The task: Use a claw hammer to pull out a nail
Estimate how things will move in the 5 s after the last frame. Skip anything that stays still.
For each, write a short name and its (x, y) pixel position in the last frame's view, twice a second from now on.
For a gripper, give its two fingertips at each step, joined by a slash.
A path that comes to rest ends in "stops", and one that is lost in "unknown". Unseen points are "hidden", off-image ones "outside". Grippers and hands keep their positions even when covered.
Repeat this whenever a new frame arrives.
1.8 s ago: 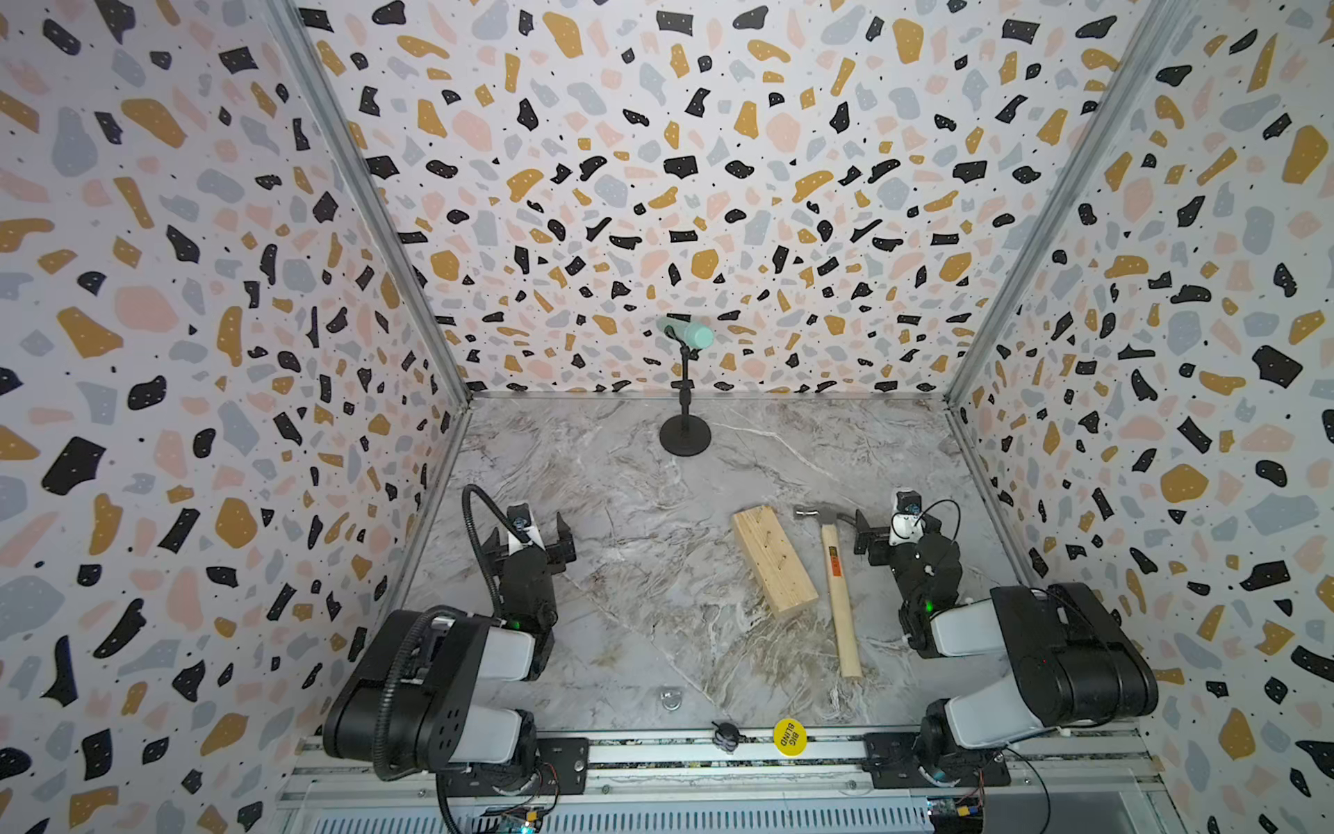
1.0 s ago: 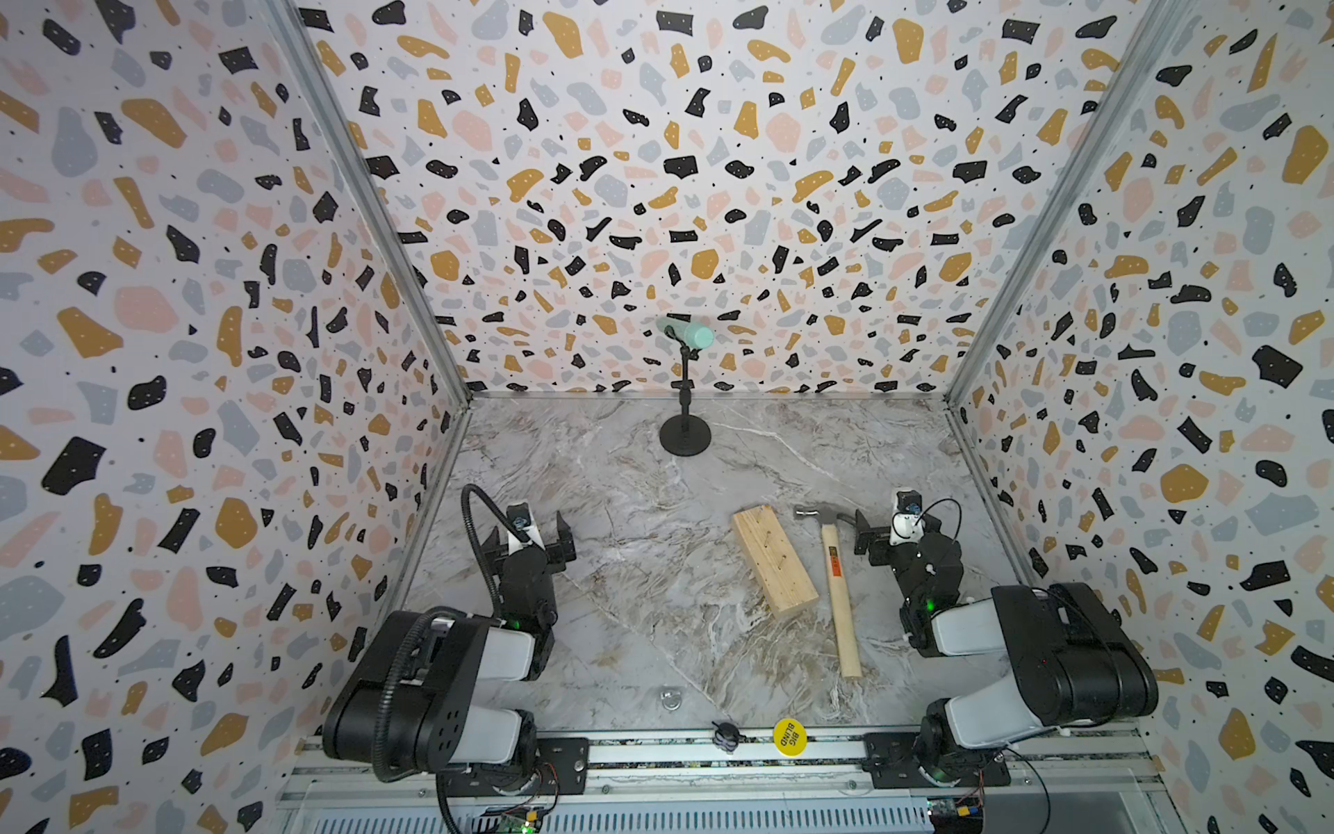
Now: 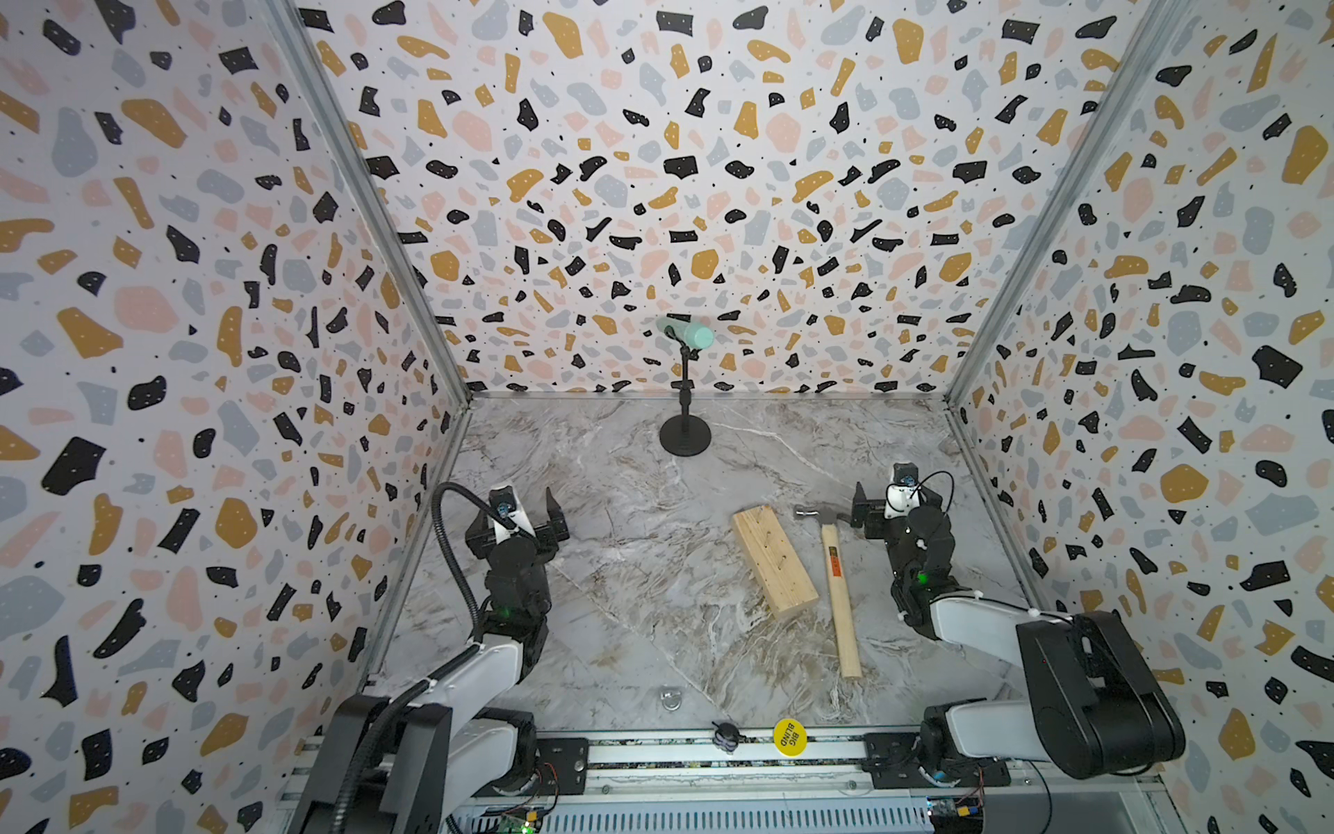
robot's left gripper: (486, 509)/(544, 493) (494, 460)/(549, 441) (518, 417)/(574, 405) (557, 454)/(609, 448) (595, 482)/(643, 484) (618, 507)/(662, 512) (608, 502)/(658, 508) (599, 499)/(650, 504) (590, 495)/(640, 498) (585, 492)/(635, 493) (583, 488)/(633, 488)
robot's right gripper: (862, 485)/(916, 485) (879, 428)/(932, 448) (843, 447)/(896, 455) (804, 484)/(854, 482) (800, 520)/(845, 520) (808, 538)/(848, 541) (806, 545)/(845, 546) (806, 545)/(837, 545) stops

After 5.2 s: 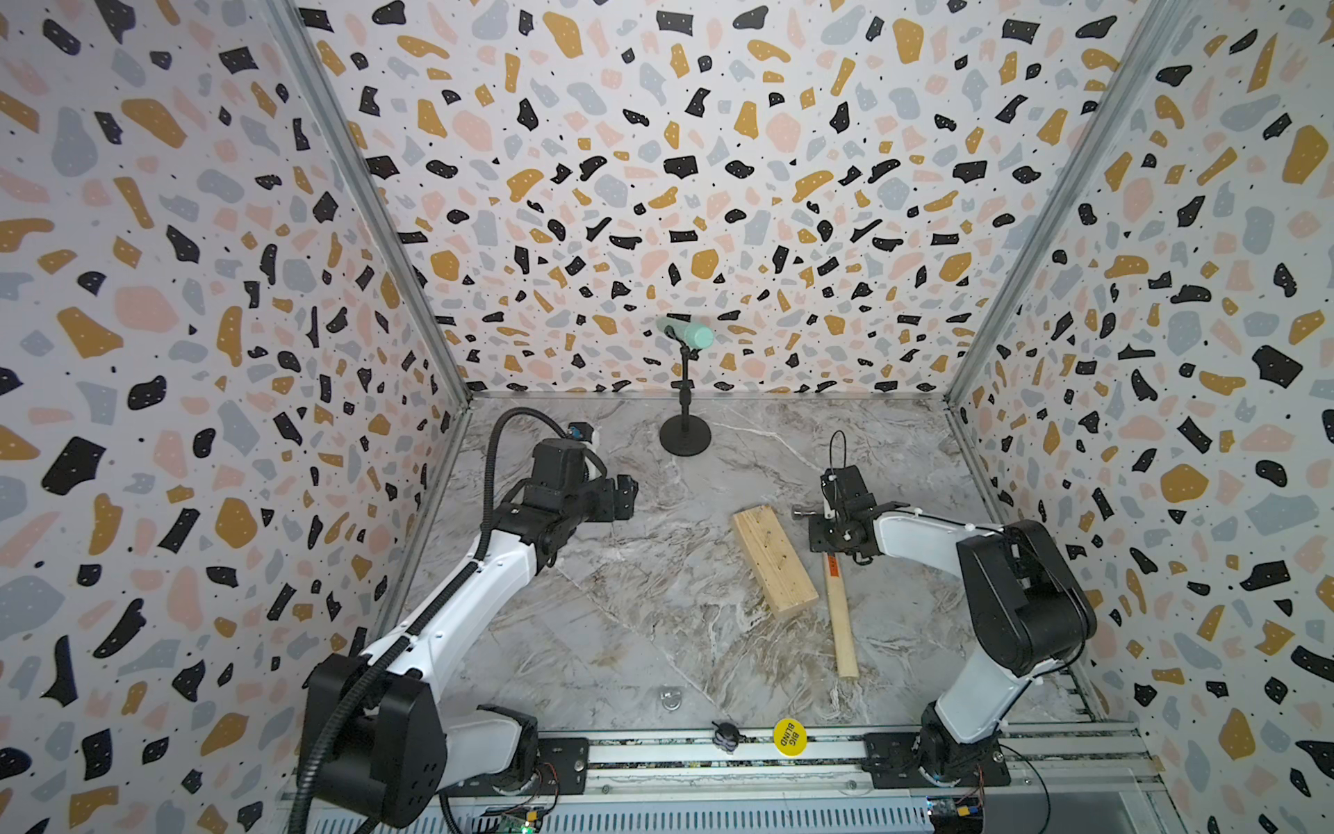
claw hammer with wooden handle: (836, 584) (836, 584) (836, 584) (838, 586) (842, 584) (842, 568) (826, 558) (799, 561) (773, 570) stops
robot's left gripper: (582, 487)/(632, 487) (580, 487)/(629, 486) (572, 485)/(624, 482) (571, 485)/(622, 480) (583, 491)/(629, 487) (596, 488)/(638, 485) (618, 475)/(655, 474) (638, 472)/(667, 472) (649, 473)/(674, 473) (664, 492)/(686, 491) (678, 504)/(695, 504)
robot's right gripper: (812, 536)/(836, 536) (818, 536)/(833, 536) (818, 536)/(834, 536) (819, 537)/(835, 537) (824, 532)/(840, 532) (817, 507)/(833, 507) (790, 497)/(804, 497) (759, 495)/(769, 492) (711, 516)/(723, 507) (705, 527)/(717, 515) (697, 538)/(708, 524)

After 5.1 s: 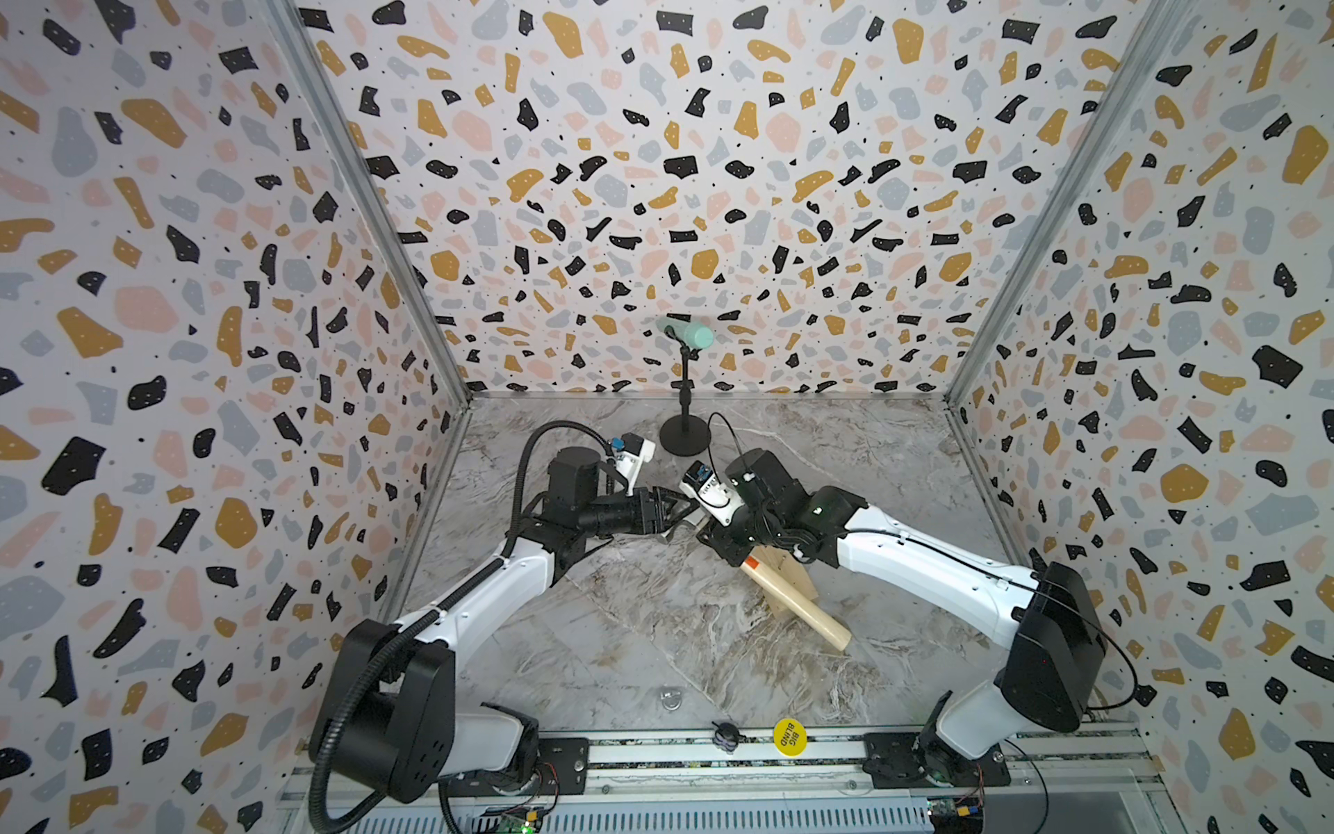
claw hammer with wooden handle: (767, 575) (766, 575) (765, 575) (759, 571) (763, 569) (771, 561) (780, 553) (761, 492) (761, 461) (765, 445) (772, 441)
robot's left gripper: (679, 505)/(696, 505) (685, 510)/(698, 510) (692, 518)/(703, 518) (700, 519)/(706, 519) (703, 517)/(708, 518) (702, 530)/(707, 529) (705, 513)/(709, 511) (701, 480)/(703, 477) (685, 463)/(685, 458) (684, 455)/(684, 450) (693, 456)/(693, 452)
robot's right gripper: (698, 538)/(709, 524) (701, 538)/(712, 524) (699, 542)/(709, 527) (704, 542)/(714, 526) (706, 540)/(716, 525) (698, 534)/(722, 500) (708, 516)/(739, 483) (763, 468)/(792, 454) (775, 482)/(795, 481) (773, 477)/(779, 483) (769, 470)/(770, 476)

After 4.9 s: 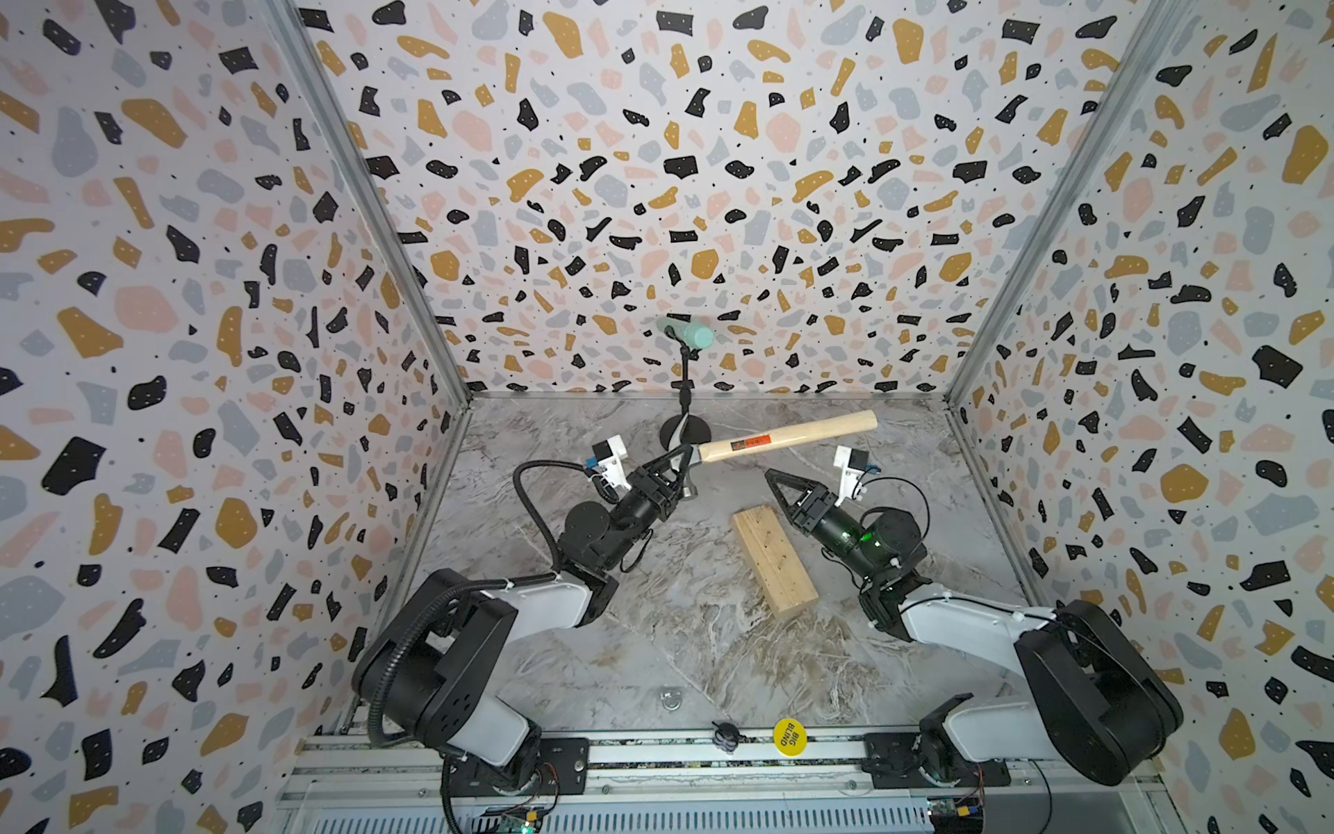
claw hammer with wooden handle: (771, 440) (775, 444) (775, 435) (776, 431) (777, 430) (777, 427) (775, 430) (779, 431) (783, 433) (797, 427) (815, 413)
robot's left gripper: (691, 454)/(690, 450) (695, 460)/(695, 456) (698, 466)/(698, 462) (708, 475)/(707, 471) (717, 483)/(717, 480) (724, 491)/(724, 488) (724, 498)/(724, 495) (727, 502)/(728, 498) (728, 504)/(730, 497) (715, 498)/(719, 490) (712, 496)/(721, 488)
robot's right gripper: (770, 471)/(771, 477) (765, 462)/(765, 466) (758, 446)/(757, 450) (754, 437)/(753, 441) (754, 429)/(753, 433) (752, 424)/(750, 427) (750, 427)/(749, 431) (751, 428)/(750, 432) (757, 426)/(756, 430) (772, 421)/(772, 424) (788, 402)/(789, 404)

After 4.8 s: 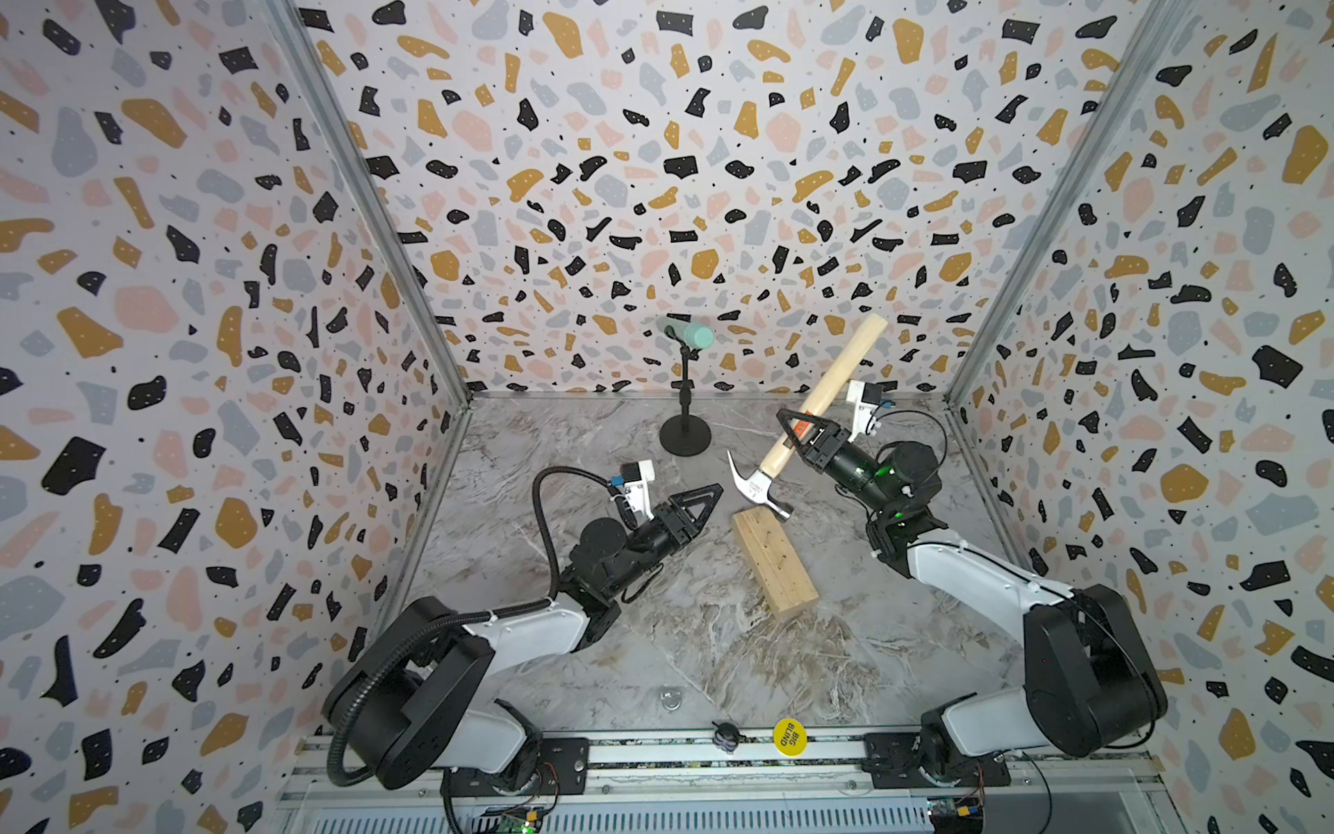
claw hammer with wooden handle: (809, 419) (826, 405) (824, 407) (807, 430) (805, 457) (796, 498) (794, 518) (793, 528) stops
robot's left gripper: (712, 499)/(719, 491) (712, 492)/(723, 484) (714, 495)/(728, 487) (718, 498)/(732, 492) (717, 507)/(732, 501) (716, 510)/(731, 503) (717, 514)/(731, 508) (718, 521)/(733, 514) (722, 530)/(737, 524) (728, 541)/(744, 535) (735, 551)/(750, 546)
robot's right gripper: (782, 410)/(783, 413) (793, 401)/(797, 402) (792, 409)/(800, 406) (776, 438)/(787, 432) (774, 470)/(785, 463) (771, 512)/(781, 504) (771, 531)/(780, 522) (769, 538)/(778, 529) stops

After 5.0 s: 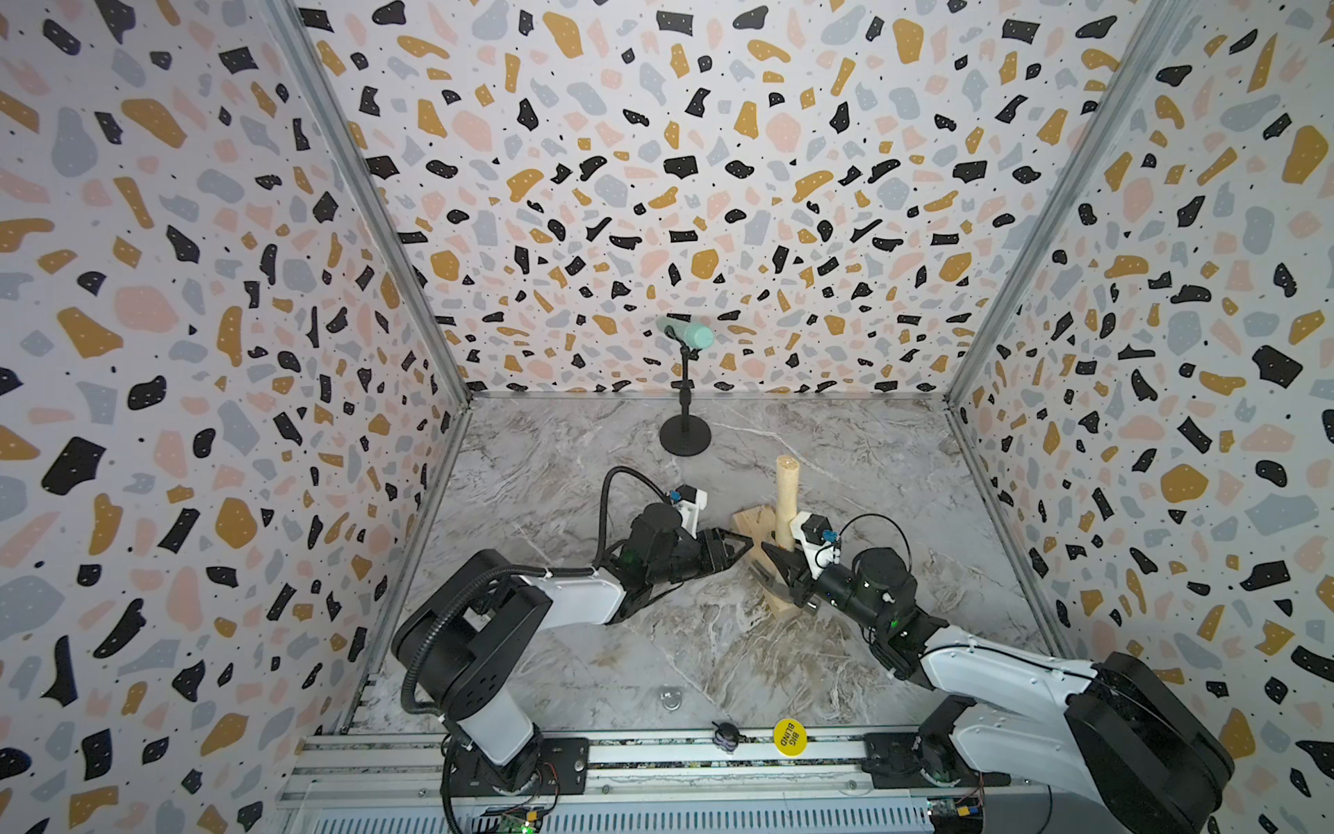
robot's left gripper: (735, 551)/(750, 546) (741, 563)/(756, 559) (751, 568)/(762, 567) stops
robot's right gripper: (763, 544)/(772, 535) (763, 545)/(771, 535) (762, 545)/(771, 536) (762, 546)/(770, 536) (762, 546)/(770, 536) (760, 546)/(773, 533) (758, 531)/(773, 514) (760, 510)/(776, 493) (763, 489)/(779, 472) (763, 476)/(781, 459) (768, 494)/(786, 478)

